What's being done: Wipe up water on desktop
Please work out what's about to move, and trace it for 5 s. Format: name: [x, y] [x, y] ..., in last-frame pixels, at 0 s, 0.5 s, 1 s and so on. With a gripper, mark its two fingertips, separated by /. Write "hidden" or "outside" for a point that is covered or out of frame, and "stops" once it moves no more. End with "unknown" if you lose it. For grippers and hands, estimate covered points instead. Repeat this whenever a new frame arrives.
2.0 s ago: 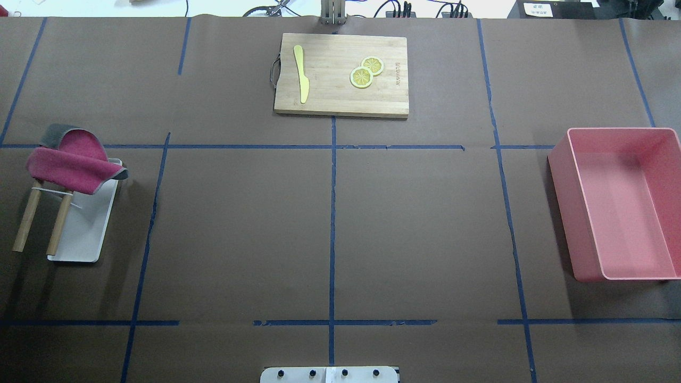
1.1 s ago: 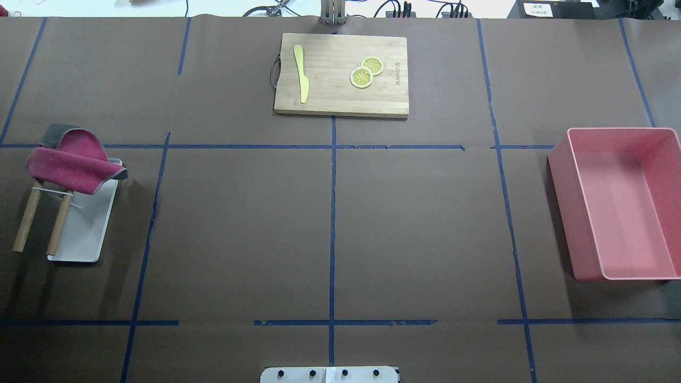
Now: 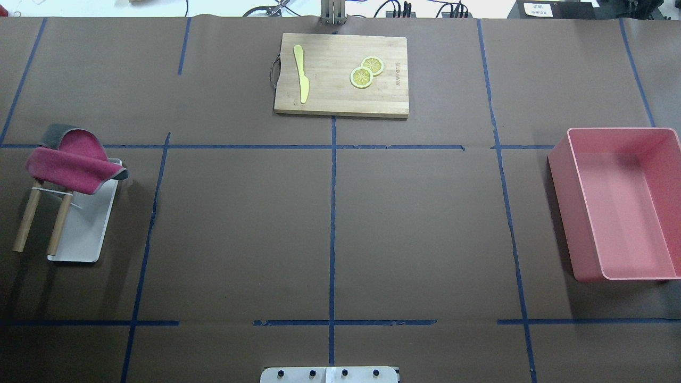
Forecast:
pink cloth with grey edge: [76, 162] [76, 162] [76, 162] [76, 162] [76, 162] [76, 162] [76, 162] [76, 161] [76, 158] [67, 135] [59, 112]
robot's left gripper: outside outside outside/[17, 155] [9, 150]/[47, 149] [17, 150]/[51, 149] [20, 151]/[52, 150] [23, 153]/[55, 152] [28, 154]/[55, 153] [42, 154]/[47, 154] [40, 149]/[43, 149] [10, 112]/[13, 111]

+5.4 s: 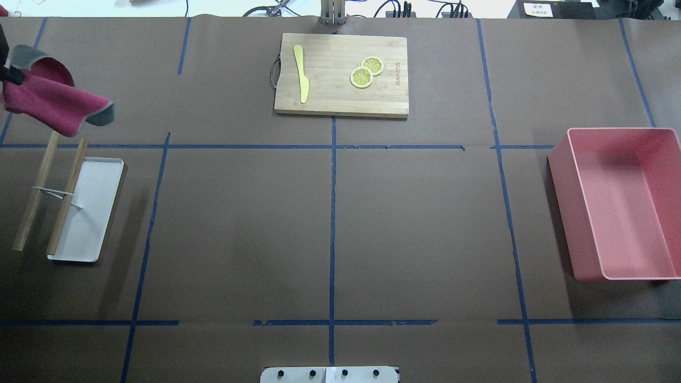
pink cloth with grey edge: [52, 95] [114, 102] [167, 112] [201, 120] [236, 124] [268, 146] [296, 166] [312, 181] [318, 187] stops
robot's left gripper: [17, 83]/[20, 82] [80, 83]/[83, 82] [142, 99]/[145, 98] [181, 103]/[184, 102] [219, 105]/[222, 104] [249, 129]/[252, 128] [276, 148]/[279, 147] [296, 165]/[299, 165] [307, 172]/[309, 172] stops
robot's right gripper: outside [626, 90]/[665, 89] [475, 101]/[516, 93] [397, 142]/[436, 123] [354, 185]/[391, 159] [337, 194]/[371, 161] [329, 202]/[363, 168] [321, 207]/[355, 174] [316, 209]/[349, 175] [314, 204]/[341, 178] [324, 192]/[326, 190]

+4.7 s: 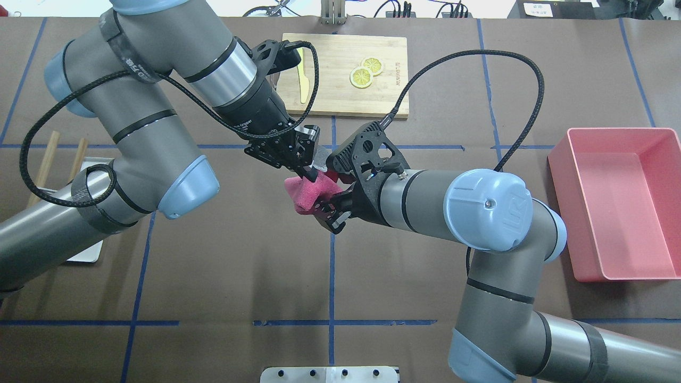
pink cloth with grey edge: [321, 189] [322, 187] [323, 188] [342, 181] [370, 178] [419, 184] [422, 198] [423, 209] [435, 209] [449, 206] [458, 195]
robot's left gripper: [308, 176]/[310, 176] [307, 176]/[310, 176] [296, 171]/[316, 169] [254, 136]/[295, 129] [193, 90]/[233, 78] [131, 64]/[172, 58] [56, 67]/[102, 75] outside/[33, 86] outside outside outside
robot's right gripper: [316, 201]/[336, 182] [324, 192]/[325, 190] [324, 192]/[326, 190] [332, 187]/[333, 185] [373, 180]/[374, 179] [424, 180]/[426, 179] [429, 197]/[431, 196] [420, 219]/[422, 218] [441, 229]/[443, 228] [479, 198]/[481, 197] [497, 167]/[498, 167]

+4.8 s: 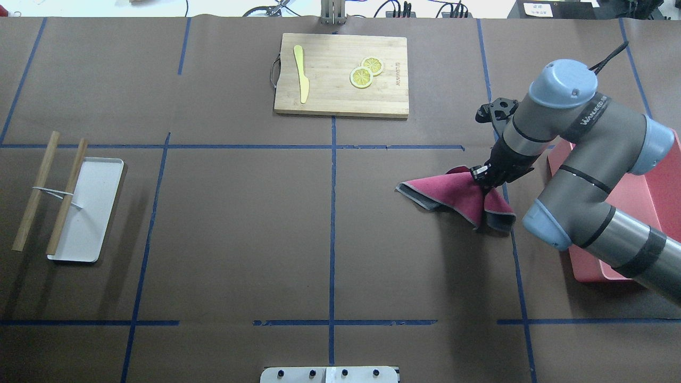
pink cloth with grey edge: [459, 198] [456, 192] [449, 207] [441, 251] [444, 252] [456, 214] [471, 171] [504, 124] [578, 94] [620, 104] [619, 147]
robot's right gripper: [495, 176]/[496, 176] [489, 172]/[491, 172] [461, 222]/[462, 221] [449, 282]/[451, 282] [459, 269]/[461, 269] [484, 212]/[486, 212] [491, 168]/[493, 168] [516, 117]/[517, 117] [577, 73]/[579, 73] outside outside

